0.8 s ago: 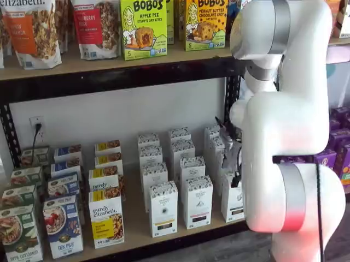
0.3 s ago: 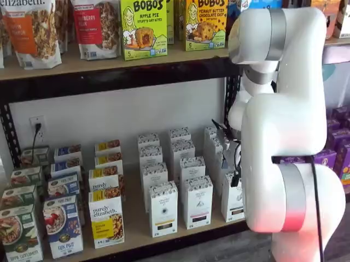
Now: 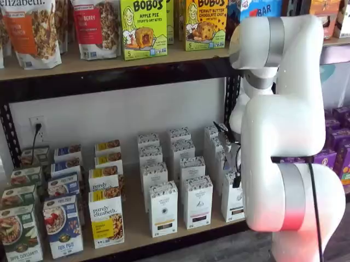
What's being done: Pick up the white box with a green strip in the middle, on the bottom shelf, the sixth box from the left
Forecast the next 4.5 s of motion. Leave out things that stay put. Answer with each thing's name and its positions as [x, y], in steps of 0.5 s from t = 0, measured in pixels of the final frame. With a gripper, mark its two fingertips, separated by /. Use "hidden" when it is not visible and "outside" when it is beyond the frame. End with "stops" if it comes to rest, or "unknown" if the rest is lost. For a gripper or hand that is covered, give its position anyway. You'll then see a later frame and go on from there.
white box with green strip: [236, 197] [236, 197] [236, 197] [236, 197] [236, 197] [236, 197] [236, 197] [235, 200] [237, 202] [240, 203]
black two-finger gripper: [235, 188]/[246, 178] [236, 188]/[246, 179] [238, 190]/[245, 180] [239, 193]/[243, 183] [239, 194]/[241, 186] [239, 193]/[240, 187] [239, 194]/[240, 187] [238, 196]/[239, 190] [241, 198]/[241, 191] [244, 198]/[245, 191]

